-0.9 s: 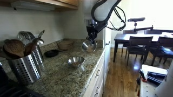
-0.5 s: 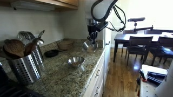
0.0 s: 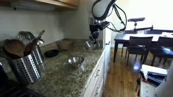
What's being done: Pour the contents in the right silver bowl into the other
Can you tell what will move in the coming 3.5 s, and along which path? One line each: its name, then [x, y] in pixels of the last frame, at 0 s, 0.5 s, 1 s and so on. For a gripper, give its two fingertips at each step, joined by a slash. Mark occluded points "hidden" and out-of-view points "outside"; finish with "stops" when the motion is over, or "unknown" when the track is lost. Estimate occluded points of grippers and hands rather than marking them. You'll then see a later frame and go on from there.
silver bowl: [91, 46] [92, 46] [91, 46] [91, 48] [90, 50] [88, 53] [88, 54] [88, 55]
robot gripper: [95, 44]/[95, 43] [94, 43]/[95, 42] [93, 44]/[94, 43] [93, 46]/[93, 45] [91, 48]/[92, 47] [90, 51]/[90, 50] [89, 52]/[90, 51] [89, 52]/[90, 51]

